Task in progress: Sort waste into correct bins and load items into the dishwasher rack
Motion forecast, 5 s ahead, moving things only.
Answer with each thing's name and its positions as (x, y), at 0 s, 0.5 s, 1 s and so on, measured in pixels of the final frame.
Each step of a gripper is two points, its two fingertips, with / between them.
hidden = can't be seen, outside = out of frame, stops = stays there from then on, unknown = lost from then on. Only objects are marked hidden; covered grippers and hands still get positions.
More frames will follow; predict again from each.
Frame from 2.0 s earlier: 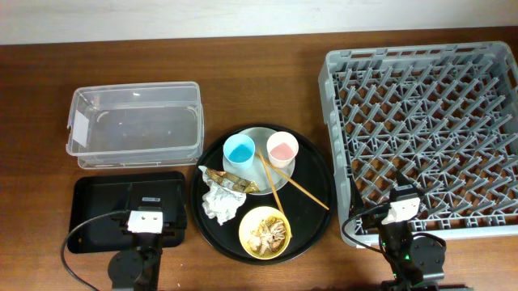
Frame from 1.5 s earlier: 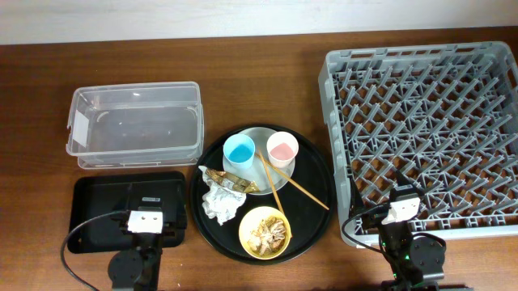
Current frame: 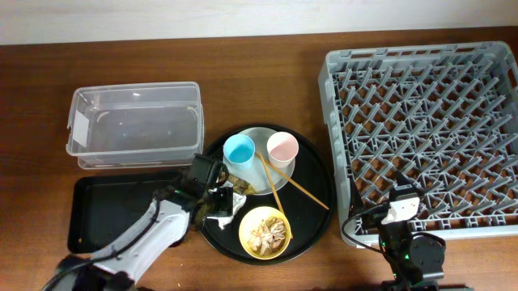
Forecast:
crumpled white napkin: (223, 202) (201, 174) (178, 146) (163, 130) stops
gold foil wrapper: (229, 181) (228, 183) (228, 185) (227, 186) (227, 193) (227, 205) (223, 212) (205, 196) (147, 126) (151, 120) (151, 120)
yellow bowl: (265, 233) (265, 233) (265, 233) (265, 233) (269, 232) (277, 231) (278, 231) (278, 231) (278, 231) (278, 231) (272, 231)
food scraps: (268, 235) (268, 235) (268, 235) (268, 235) (272, 234) (279, 233) (281, 233) (281, 233) (281, 233) (281, 233) (275, 233)
blue cup: (239, 151) (239, 151) (239, 151) (239, 151) (235, 155) (228, 163) stops
pink cup: (282, 149) (282, 149) (282, 149) (282, 149) (277, 150) (269, 151) stops
grey plate: (259, 161) (259, 161) (259, 161) (259, 161) (255, 164) (248, 169) stops
robot's left gripper: (203, 199)/(230, 199) (205, 206)/(205, 206) (147, 119)/(147, 119) (189, 167)/(203, 163) (226, 196)/(245, 187) (222, 202)/(235, 195) (213, 212)/(225, 205) (215, 197)/(215, 197) (131, 123)/(153, 106) (257, 209)/(266, 212) (248, 225)/(253, 227)

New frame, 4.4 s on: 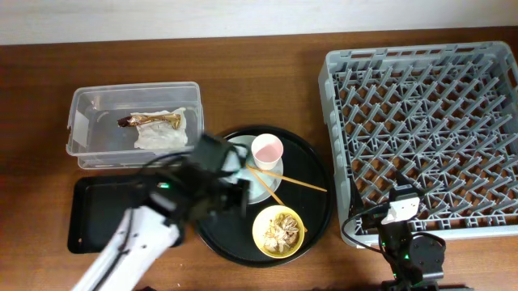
yellow bowl: (278, 231) (278, 231) (248, 230) (248, 230) (248, 230) (236, 225) (178, 200) (153, 188) (178, 195) (203, 202) (224, 212)
food scraps: (281, 233) (281, 233) (249, 233) (249, 233) hidden hidden hidden (133, 200) (128, 204) (124, 209) (121, 212)
blue cup: (227, 164) (227, 164) (241, 150) stops
pink cup: (267, 151) (267, 151) (285, 154) stops
grey plate: (247, 170) (247, 170) (261, 163) stops
robot's left gripper: (238, 194)/(239, 194) (250, 224)/(258, 227) (220, 212)/(236, 219) (267, 239)/(282, 247) (267, 230)/(277, 234) (271, 233)/(271, 233) (199, 172)/(199, 172) (119, 185)/(119, 185) (114, 179)/(114, 179) (126, 168)/(126, 168) (250, 219)/(250, 219)

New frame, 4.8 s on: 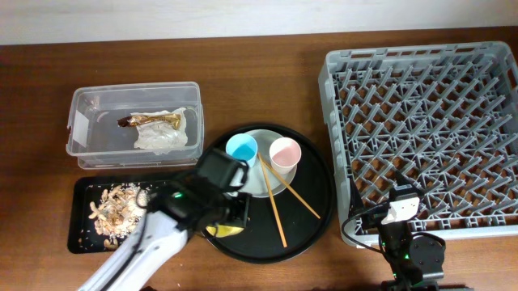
blue cup: (241, 150) (244, 150) (247, 149) (247, 149) (248, 149) (236, 129) (254, 133) (272, 148) (278, 154) (290, 139) (336, 109)
robot's left gripper: (237, 205)/(237, 205) (240, 173)/(253, 174) (218, 139)/(238, 136) (220, 123)/(242, 121) (238, 155)/(242, 155) (219, 123)/(219, 123) (244, 134)/(244, 134) (248, 135)/(248, 135) (265, 150)/(265, 150) (261, 154)/(262, 155) (224, 146)/(236, 149)
robot's right gripper: (353, 181)/(394, 173) (353, 181)/(394, 173) (353, 181)/(394, 173) (353, 181)/(394, 173) (353, 181)/(394, 173) (339, 187)/(376, 171) (307, 168)/(299, 147) (300, 171)/(292, 135) (291, 181)/(280, 146) (285, 164)/(280, 144) (337, 122)/(354, 123)

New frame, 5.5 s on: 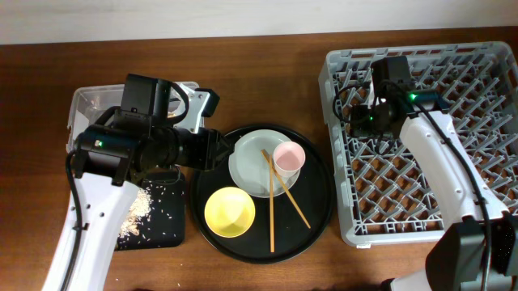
pink cup: (289, 158) (289, 158) (290, 156) (290, 146) (288, 132) (287, 123) (286, 117) (305, 128) (339, 150) (366, 169) (365, 170)
robot's left gripper: (220, 146)/(233, 148) (231, 141)/(244, 143) (274, 159)/(283, 161) (268, 112)/(268, 112) (245, 104)/(245, 104) (277, 120)/(277, 120) (275, 116)/(275, 116) (224, 106)/(235, 105) (194, 118)/(224, 113) (193, 118)/(224, 113) (141, 103)/(178, 95)
robot's right gripper: (356, 126)/(378, 127) (345, 120)/(385, 122) (344, 121)/(386, 124) (344, 121)/(386, 124) (301, 132)/(296, 115) (292, 140)/(287, 125) (291, 136)/(288, 123) (295, 122)/(301, 114) (376, 167)/(398, 170) (361, 170)/(393, 176) (293, 204)/(317, 189)

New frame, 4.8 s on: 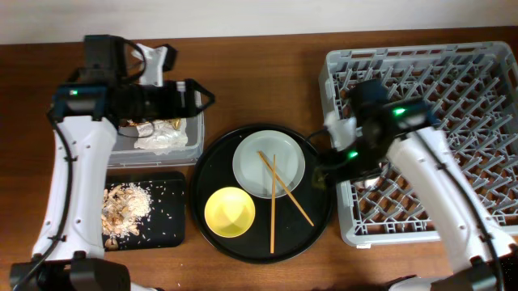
wooden chopstick: (274, 204) (274, 204) (274, 204) (294, 184) (345, 135) (394, 117) (375, 122) hidden hidden hidden (375, 122)
wooden chopstick: (286, 188) (286, 188) (286, 188) (286, 188) (286, 188) (286, 188) (286, 188) (286, 188) (286, 188) (326, 161) (379, 125)
robot's left gripper: (186, 104)/(216, 100) (136, 103)/(174, 95) stops
robot's right gripper: (318, 180)/(347, 175) (285, 210)/(302, 201) (264, 222)/(279, 221) (269, 218)/(274, 218) (342, 152)/(342, 152) (396, 131)/(400, 131) (315, 161)/(328, 156) (289, 209)/(303, 199) (293, 211)/(302, 206) (361, 136)/(361, 136) (385, 136)/(401, 134)

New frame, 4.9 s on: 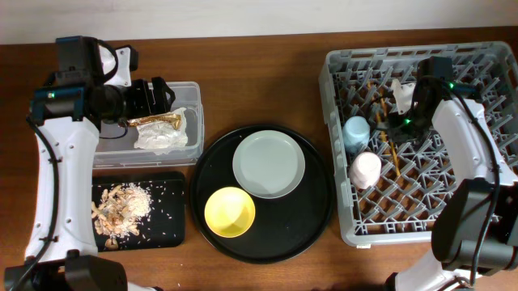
yellow bowl: (230, 212) hidden (232, 209) (254, 185) (337, 101) (380, 92) stops
grey plate: (269, 164) (269, 164) (268, 164) (266, 163) (266, 163) (266, 163) (266, 163) (266, 163) hidden hidden (422, 115)
robot's right gripper: (391, 135)/(403, 133) (194, 243)/(204, 222) (207, 233)/(216, 221) (226, 174)/(227, 174) (374, 67)/(374, 67) (410, 85)/(411, 90) (301, 116)/(324, 109) (283, 164)/(303, 158) (297, 140)/(297, 140) (495, 87)/(495, 87) (432, 84)/(460, 80)

